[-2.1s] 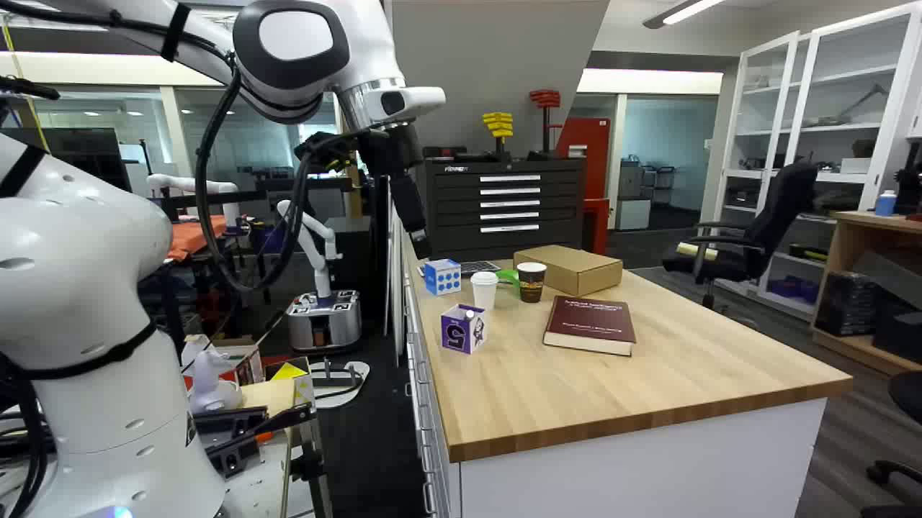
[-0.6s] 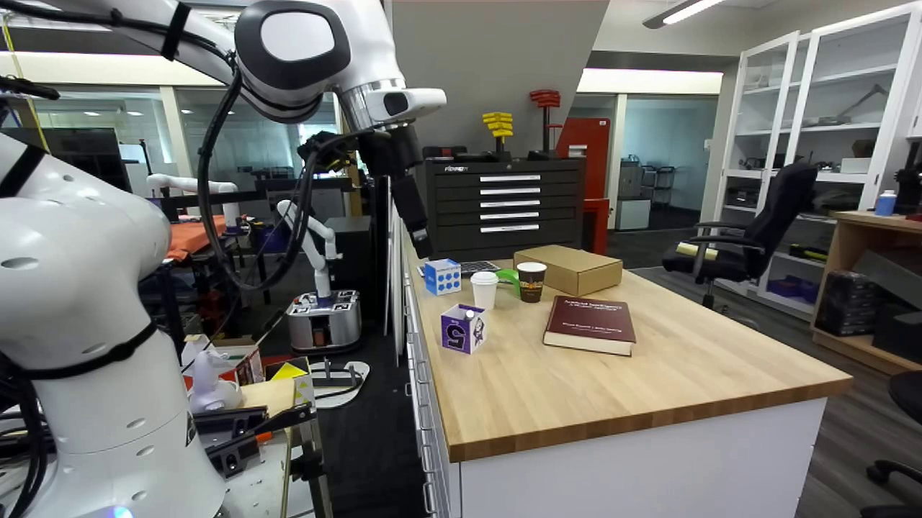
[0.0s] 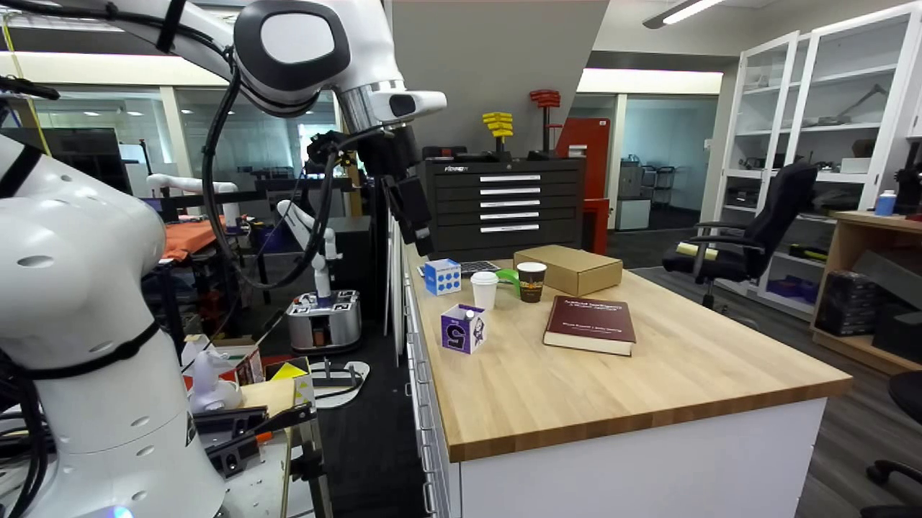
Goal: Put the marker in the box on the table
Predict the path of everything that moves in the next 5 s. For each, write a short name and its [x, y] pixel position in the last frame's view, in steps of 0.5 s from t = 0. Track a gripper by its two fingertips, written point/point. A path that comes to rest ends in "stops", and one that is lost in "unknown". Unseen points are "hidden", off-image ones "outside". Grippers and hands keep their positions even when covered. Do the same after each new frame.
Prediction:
gripper: [427, 252]/[413, 242] [426, 255]/[408, 246] [426, 254]/[408, 246] [427, 254]/[408, 245] [426, 254]/[408, 245] [422, 257]/[404, 248] [423, 256]/[405, 247] [442, 239]/[422, 232] stops

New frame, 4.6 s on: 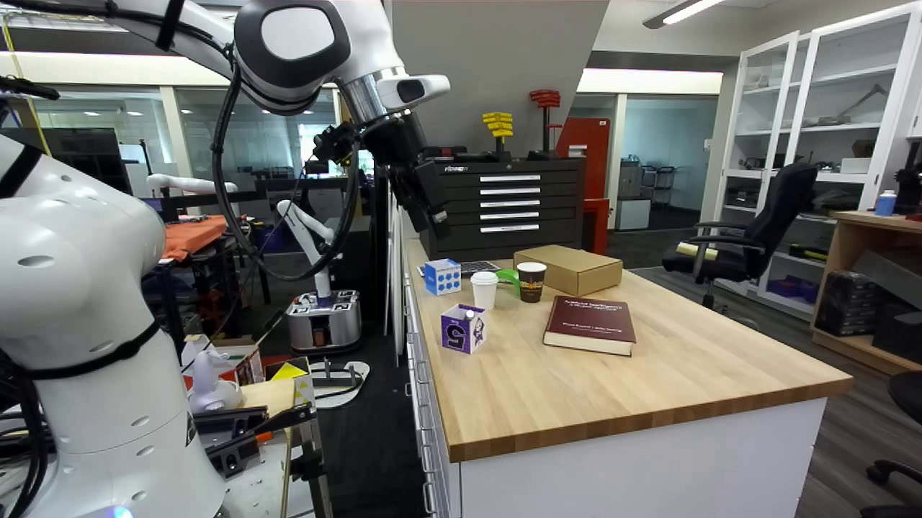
gripper: [445, 236]/[424, 230] [445, 236]/[424, 230] [445, 236]/[424, 230] [445, 236]/[424, 230] [445, 236]/[424, 230] [445, 236]/[424, 230] [447, 237]/[424, 233] [456, 234]/[430, 230] [476, 237]/[448, 233] [480, 247]/[452, 242] [475, 246]/[446, 242]

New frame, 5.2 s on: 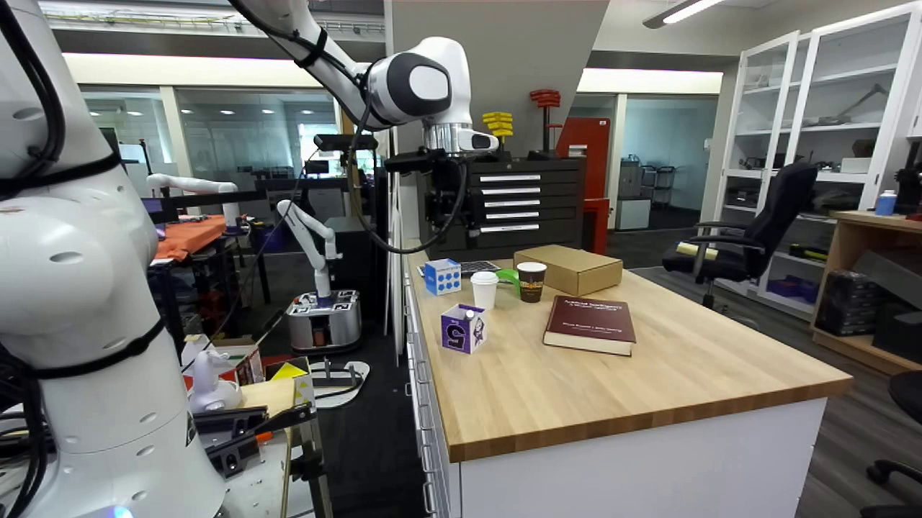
gripper: [472, 249]/[444, 244] [470, 263]/[442, 257] [472, 279]/[443, 271] [476, 273]/[447, 266] [479, 236]/[451, 233] [503, 230]/[474, 226] [519, 234]/[489, 229] [519, 236]/[490, 232] [513, 246]/[486, 238] [491, 241]/[464, 233] [472, 251]/[444, 243]

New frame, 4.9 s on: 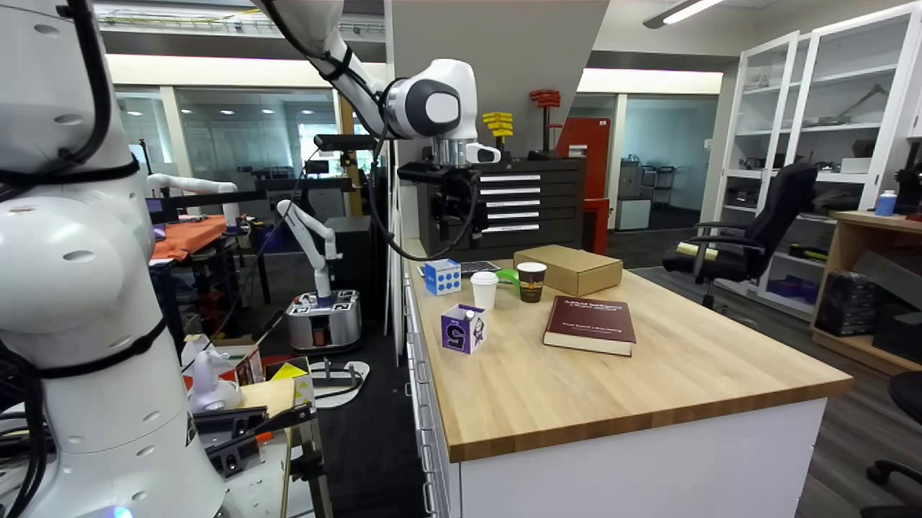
gripper: [475, 248]/[447, 240] [471, 258]/[442, 250] [484, 273]/[456, 263] [510, 281]/[483, 268] [505, 270]/[480, 255] [481, 274]/[457, 260] [470, 292]/[446, 277] [471, 292]/[446, 277] [475, 308]/[450, 291] [476, 319]/[452, 302] [475, 321]/[450, 303]

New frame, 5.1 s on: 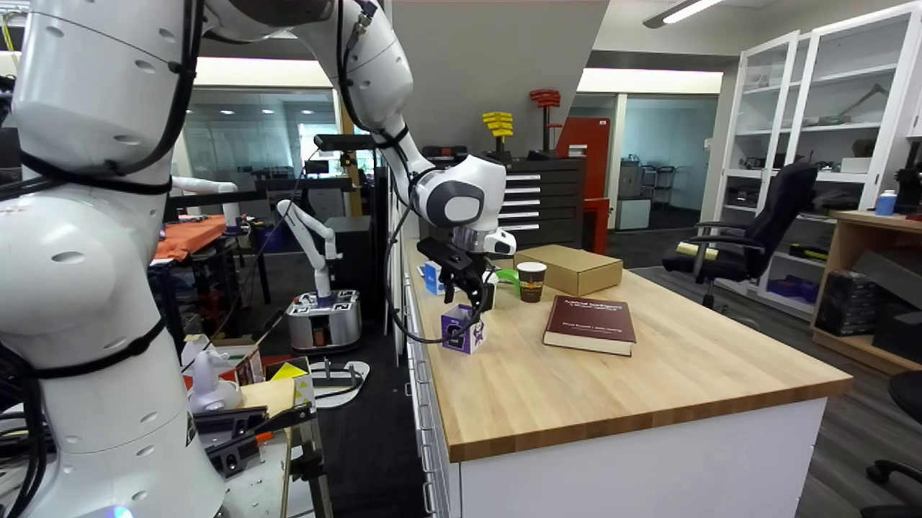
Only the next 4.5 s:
marker with black cap: [468, 321] [467, 320] [469, 318] [470, 305] [477, 297] [488, 293] [501, 314] [511, 343] [511, 353] [497, 357]
gripper: [474, 321]/[450, 303] [470, 321]/[454, 309] [467, 317]/[461, 312] [465, 303]/[459, 299] [465, 281]/[458, 278] [476, 281]/[469, 277] [487, 303]/[482, 299] [495, 334]/[490, 329] [492, 348]/[488, 343] [472, 356]/[468, 350]

